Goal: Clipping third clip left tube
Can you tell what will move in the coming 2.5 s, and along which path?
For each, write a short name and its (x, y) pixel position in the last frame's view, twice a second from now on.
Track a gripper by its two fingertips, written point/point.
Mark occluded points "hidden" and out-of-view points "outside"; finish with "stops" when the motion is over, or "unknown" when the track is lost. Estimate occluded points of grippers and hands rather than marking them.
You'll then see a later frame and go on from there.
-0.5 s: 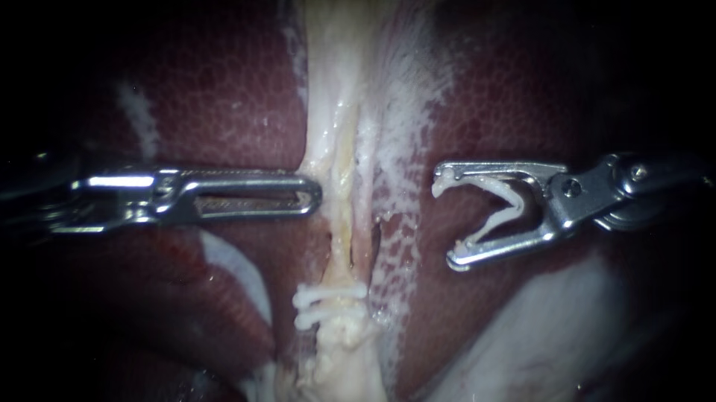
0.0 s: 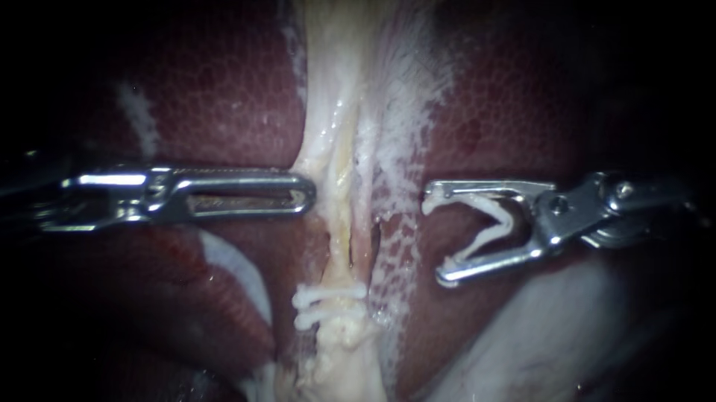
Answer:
white surgical clip: (468, 230) (387, 261) (356, 259) (338, 254) (319, 249) (301, 245)
pale yellowish tissue tube: (339, 223) (317, 221) (311, 223) (314, 221) (316, 219) (319, 217)
left gripper: (314, 189)/(313, 199) (283, 182)/(282, 193) stops
right gripper: (426, 189)/(440, 278) (352, 229)/(362, 305) (326, 223)/(327, 300) (305, 221)/(309, 296) (285, 219)/(291, 291) (265, 217)/(273, 286)

